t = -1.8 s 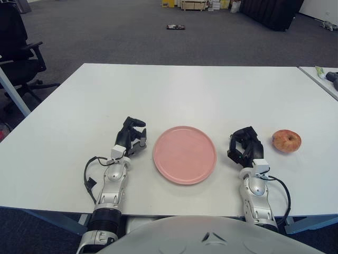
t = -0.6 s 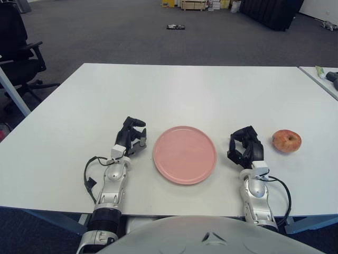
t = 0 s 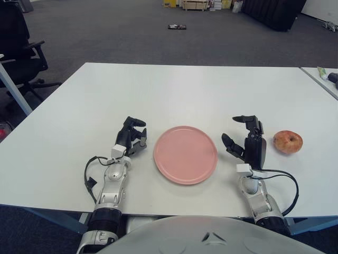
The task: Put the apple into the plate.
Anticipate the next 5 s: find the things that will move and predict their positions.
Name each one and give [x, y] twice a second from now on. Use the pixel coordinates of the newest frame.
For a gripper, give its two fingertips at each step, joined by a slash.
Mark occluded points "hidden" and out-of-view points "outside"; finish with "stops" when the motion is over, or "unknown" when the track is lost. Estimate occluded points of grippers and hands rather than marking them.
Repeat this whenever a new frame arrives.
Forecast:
red apple: [287, 141] [287, 141] [287, 141] [287, 141] [287, 141] [288, 140] [292, 139] hidden [303, 133] stops
right gripper: [223, 134]/[232, 118] [222, 135]/[251, 107] [231, 130]/[270, 102] [243, 125]/[288, 99] [248, 124]/[293, 100] [251, 123]/[295, 103] [256, 122]/[298, 103] [268, 121]/[310, 106] [276, 123]/[321, 114] [278, 123]/[324, 119] [279, 123]/[324, 119]

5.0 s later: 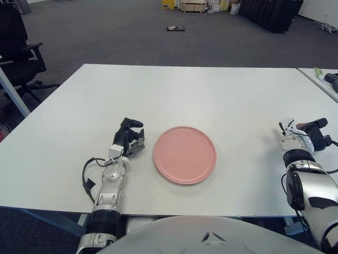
red apple: [303, 133] [304, 135] [306, 137] [305, 138] [304, 138] [304, 139] [301, 138] [288, 130] [271, 120] [251, 113] [218, 118]
right gripper: [279, 123]/[324, 119] [283, 127]/[323, 123] [286, 130]/[320, 128] [288, 131]/[316, 130] [289, 131]/[314, 130] [289, 131]/[314, 131] [285, 130]/[312, 129] [271, 126]/[296, 119] [255, 120]/[278, 108] [236, 118]/[255, 99] [205, 130]/[214, 105]

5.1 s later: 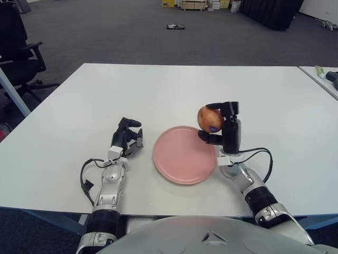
red apple: [211, 119] [197, 128] [191, 137] [192, 142] [186, 143] [176, 139] [170, 136] [169, 136] [169, 136] [172, 138] [171, 139]
right gripper: [199, 132]/[206, 106] [190, 143]/[189, 116] [187, 153]/[179, 126] [189, 158]/[179, 132] [186, 159]/[178, 128] [186, 157]/[180, 116] [193, 151]/[190, 108] [210, 139]/[209, 108] [228, 127]/[228, 108] [230, 122]/[232, 113] [224, 125]/[226, 120]

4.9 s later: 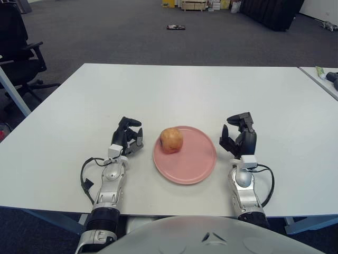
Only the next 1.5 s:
right gripper: [225, 124]/[227, 120] [221, 128]/[221, 124] [221, 130]/[221, 127] [225, 130]/[225, 128]

